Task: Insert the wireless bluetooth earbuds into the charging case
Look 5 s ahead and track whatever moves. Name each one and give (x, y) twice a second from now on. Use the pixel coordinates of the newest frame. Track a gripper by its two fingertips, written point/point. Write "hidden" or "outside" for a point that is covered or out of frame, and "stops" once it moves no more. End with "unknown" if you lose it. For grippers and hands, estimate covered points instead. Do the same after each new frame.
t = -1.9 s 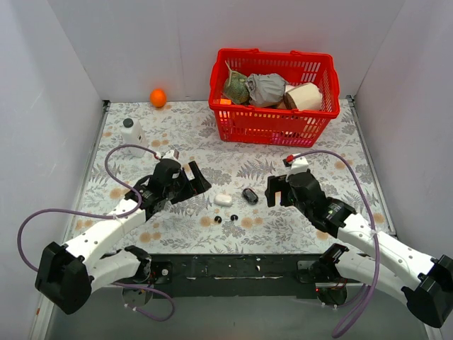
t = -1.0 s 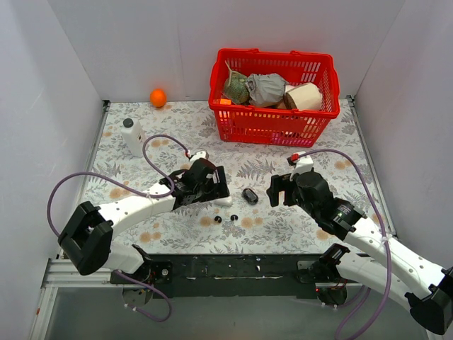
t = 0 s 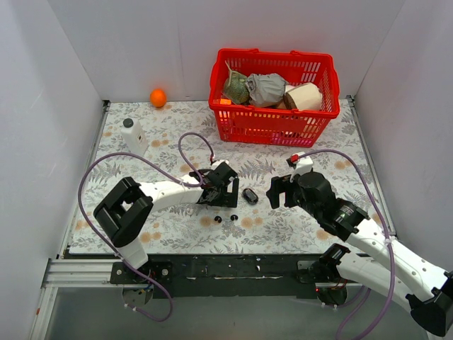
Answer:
white charging case: hidden hidden hidden hidden (223, 200) (221, 197) (218, 194) (218, 193) stops
robot's left gripper: (207, 202)/(232, 204) (210, 199)/(234, 202) (211, 200)/(234, 202) (213, 200)/(231, 202) (219, 184)/(236, 192) (217, 187)/(229, 206) (215, 184)/(227, 202) stops
robot's right gripper: (268, 192)/(289, 185) (269, 192)/(290, 185) (270, 192)/(291, 185) (270, 192)/(292, 185) (264, 174)/(286, 167) (241, 171)/(258, 160) (227, 191)/(242, 178) (219, 193)/(235, 181) (219, 190)/(235, 179) (222, 186)/(240, 174) (213, 193)/(230, 179)

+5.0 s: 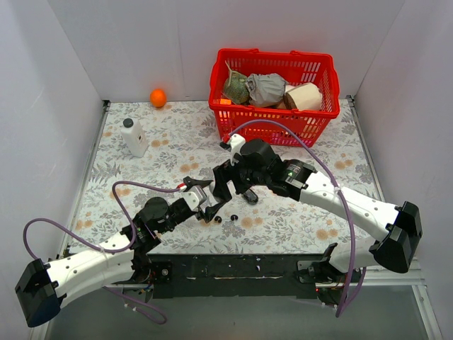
white charging case: (215, 191) (216, 191) (216, 191) (216, 191) (215, 191) (221, 186) (230, 182) (233, 183) (235, 187) (228, 196) (224, 197)
robot's left gripper: (214, 182)/(226, 200) (212, 182)/(225, 201) (212, 182)/(225, 200) (212, 181)/(225, 200) (212, 181)/(225, 199) (209, 175)/(229, 197) (215, 184)/(231, 207) (225, 192)/(233, 212) (223, 185)/(227, 207) (223, 186)/(228, 208) (225, 191)/(226, 205)
robot's right gripper: (214, 193)/(231, 179) (217, 189)/(232, 179) (222, 187)/(235, 178) (219, 186)/(226, 180) (219, 184)/(221, 182) (223, 180)/(223, 180) (236, 171)/(236, 171) (235, 174)/(235, 174) (237, 177)/(237, 177) (227, 187)/(227, 187) (222, 189)/(222, 189)

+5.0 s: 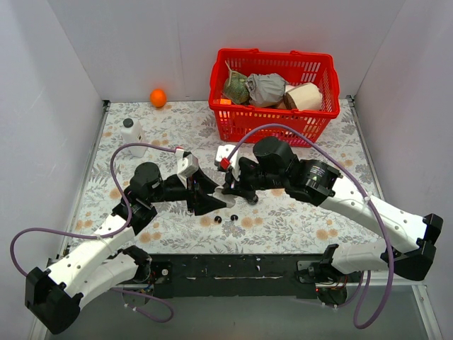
white charging case: (224, 197) (223, 196) (223, 196) (222, 196) (222, 196) (220, 196) (216, 195) (206, 191) (189, 191) (181, 190) (177, 192)
robot's left gripper: (225, 192)/(226, 205) (225, 193)/(227, 209) (226, 192)/(228, 207) (226, 192)/(227, 208) (226, 193)/(227, 207) (226, 198)/(226, 206) (226, 198)/(226, 205) (212, 193)/(214, 199) (191, 191)/(196, 196) (185, 191)/(190, 196) (182, 192)/(187, 197)
robot's right gripper: (222, 189)/(222, 189) (221, 189)/(221, 189) (222, 188)/(222, 188) (221, 187)/(221, 187) (221, 188)/(221, 188) (219, 188)/(219, 188) (218, 191)/(220, 184) (229, 173)/(244, 152) (223, 205)/(232, 194) (195, 212)/(201, 202) (187, 215)/(192, 207)

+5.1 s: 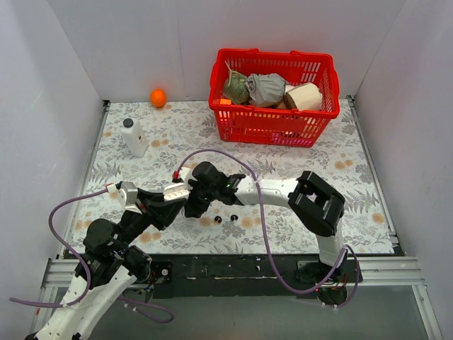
white charging case: (176, 192) (176, 192) (176, 192) (176, 192) (176, 192) (176, 190) (192, 190) (213, 192) (219, 197) (218, 200) (218, 201)
white earbud: hidden hidden hidden hidden hidden hidden hidden (232, 177) (227, 194) (221, 201) (217, 202)
robot's left gripper: (181, 193)/(186, 197) (181, 193)/(186, 197) (181, 193)/(186, 197) (181, 193)/(186, 197) (181, 193)/(186, 197) (181, 192)/(186, 197) (189, 186)/(194, 190) (218, 196)/(220, 203) (226, 200)/(225, 208) stops
robot's right gripper: (185, 215)/(189, 207) (185, 218)/(189, 211) (184, 215)/(188, 208) (186, 212)/(189, 207) (190, 206)/(191, 205) (200, 204)/(200, 204) (218, 173)/(218, 173) (237, 175)/(237, 175) (229, 194)/(229, 194) (222, 201)/(222, 201) (216, 201)/(216, 201)

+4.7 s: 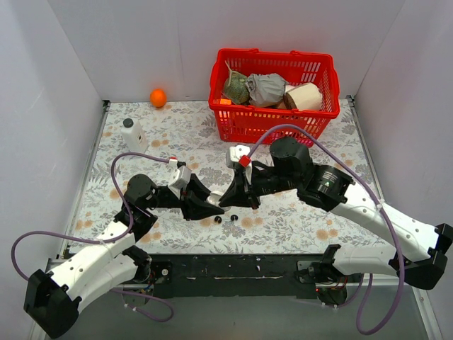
white charging case: (218, 200) (218, 201) (217, 202) (215, 200) (205, 203) (196, 204) (192, 204) stops
white earbud: (219, 203) (215, 202) (213, 201) hidden (195, 206) (191, 206) (186, 206) stops
robot's left gripper: (225, 203)/(224, 211) (225, 203)/(224, 212) (224, 204)/(223, 212) (223, 201)/(223, 209) (216, 202)/(216, 211) (200, 203)/(203, 211) (197, 204)/(200, 211) stops
robot's right gripper: (219, 202)/(219, 202) (214, 199)/(214, 199) (212, 199)/(212, 199) (211, 204)/(212, 192) (245, 148)/(253, 139) (210, 173)/(216, 169) (197, 170)/(203, 164) (198, 173)/(200, 171) (191, 179)/(192, 178) (192, 180)/(196, 176) (186, 173)/(190, 169)

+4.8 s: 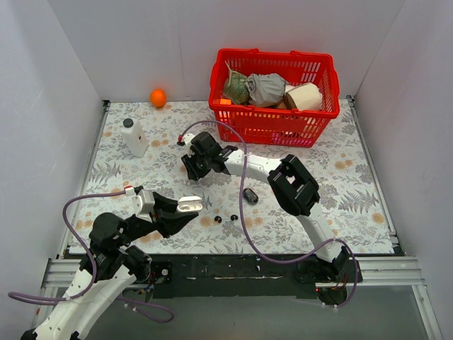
white charging case: (190, 205) (190, 205) (190, 205) (190, 205) (190, 205) (190, 205) (190, 205) (190, 205) (202, 200) (215, 196) (221, 192)
white earbud: (184, 207) (184, 207) (184, 207) (184, 207) (184, 207) (184, 207) (184, 207) (184, 207) (196, 202) (209, 197) (214, 192)
white earbud: (190, 183) (190, 183) (190, 183) (190, 183) hidden hidden hidden (195, 192) (214, 192) (233, 192) (235, 196)
robot's left gripper: (195, 204)/(198, 212) (195, 204)/(198, 212) (195, 204)/(198, 212) (195, 205)/(198, 212) (195, 205)/(198, 212) (195, 205)/(198, 212) (195, 205)/(198, 213) (195, 205)/(198, 212) (204, 199)/(207, 207) (223, 199)/(223, 206) (226, 195)/(226, 202)
robot's right gripper: (190, 177)/(194, 173) (186, 176)/(190, 172) (189, 180)/(193, 176) (188, 181)/(192, 177) (185, 183)/(190, 179) (186, 184)/(189, 180) (185, 186)/(187, 184) (190, 187)/(190, 187) (232, 150)/(232, 150) (244, 181)/(244, 181) (236, 200)/(236, 200)

